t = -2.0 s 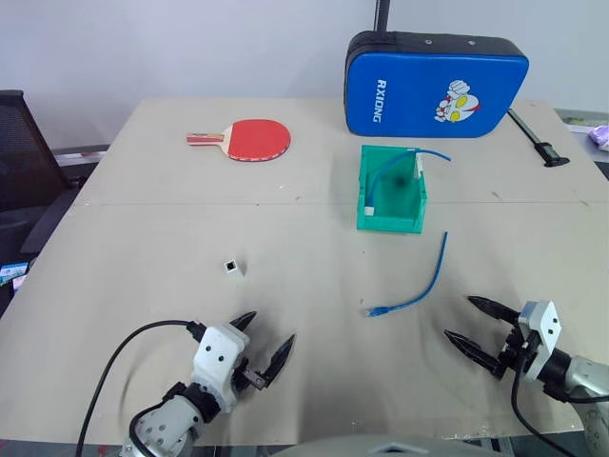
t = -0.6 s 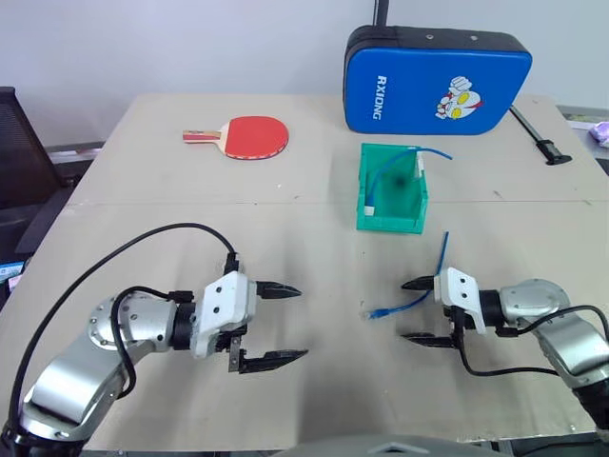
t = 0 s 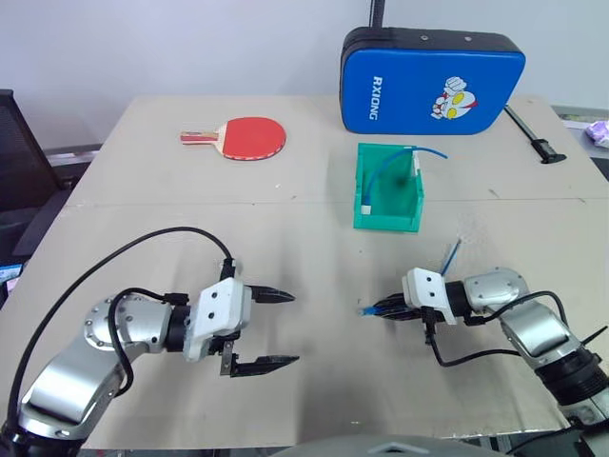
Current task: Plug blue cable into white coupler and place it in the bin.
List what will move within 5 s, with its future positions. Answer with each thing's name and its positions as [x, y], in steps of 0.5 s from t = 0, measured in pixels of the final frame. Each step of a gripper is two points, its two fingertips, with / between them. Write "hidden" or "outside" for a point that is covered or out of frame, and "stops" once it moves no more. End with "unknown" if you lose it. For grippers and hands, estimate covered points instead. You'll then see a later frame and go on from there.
blue network cable: [421, 292] [419, 272] [416, 253] [416, 253] [416, 253] [413, 252] [420, 231] [429, 227] [435, 221] [446, 206] [459, 186]
left gripper: [295, 299]/[300, 357] [300, 282]/[306, 337] [314, 266]/[322, 316] [340, 254]/[347, 298] [364, 244]/[369, 282] [360, 260]/[364, 267] [379, 252]/[382, 256] [391, 250]/[393, 254] [391, 249]/[393, 253] [349, 244]/[362, 251] [280, 238]/[306, 247]
right gripper: [373, 306]/[373, 313] [371, 273]/[372, 292] [388, 252]/[384, 289] [433, 269]/[416, 308] [471, 283]/[442, 324] [459, 279]/[431, 319] [415, 244]/[402, 254] [399, 234]/[392, 244] [396, 237]/[391, 242] [402, 223]/[398, 229] [415, 203]/[410, 208]

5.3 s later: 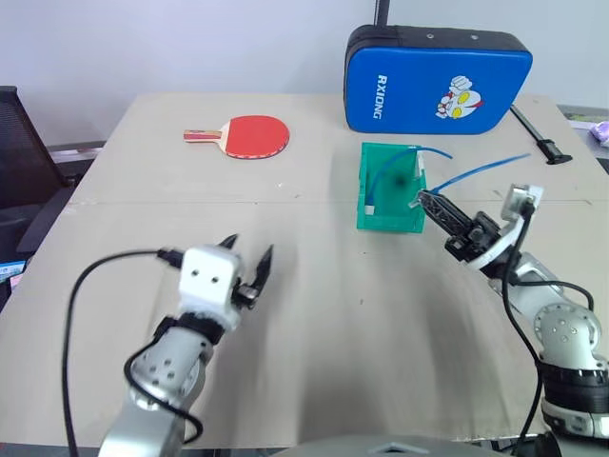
blue network cable: [467, 174] [449, 175] [436, 178] [422, 186] [399, 185] [387, 185] [404, 177] [412, 176] [401, 175] [386, 167] [382, 165]
white coupler: hidden [233, 269] [252, 262] [285, 248] [314, 242] [324, 242] [331, 238] stops
left gripper: [238, 234]/[273, 245] [217, 267]/[251, 264] [243, 264]/[268, 259] [281, 248]/[295, 246] [309, 239]/[325, 243] [320, 236]/[335, 244] [328, 232]/[343, 238] [332, 231]/[346, 238] [331, 233]/[345, 241] stops
right gripper: [422, 190]/[418, 196] [407, 193]/[403, 199] [390, 204]/[386, 210] [370, 220]/[365, 227] [346, 225]/[340, 232] [334, 226]/[328, 235] [340, 213]/[334, 221] [343, 213]/[337, 222] [340, 219]/[334, 228] [335, 218]/[329, 227] [334, 218]/[328, 227]

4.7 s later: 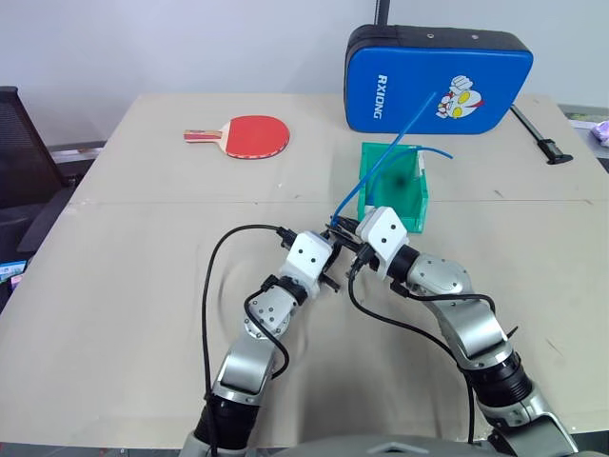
blue network cable: [379, 164] [384, 166] [370, 163] [366, 163] [371, 158] [359, 185] [349, 188] [343, 190] [353, 191] [366, 189] [432, 111]
white coupler: [331, 239] [332, 239] [330, 239] [341, 240] [340, 235] [330, 250] [326, 254] [324, 257] [326, 256] [337, 248] [380, 179]
left gripper: [327, 232]/[341, 242] [328, 232]/[342, 242] [326, 232]/[340, 242] [335, 234]/[348, 242] [335, 229]/[348, 237] [325, 244]/[339, 253] [322, 247]/[335, 257] [319, 250]/[332, 260] [316, 243]/[341, 261] [312, 234]/[344, 256] [312, 210]/[347, 236]
right gripper: [332, 217]/[326, 226] [336, 219]/[329, 228] [334, 220]/[327, 228] [344, 221]/[337, 228] [344, 215]/[337, 224] [334, 231]/[326, 239] [330, 236]/[322, 244] [326, 239]/[319, 247] [328, 236]/[321, 244] [337, 229]/[330, 236] [386, 157]/[379, 163]

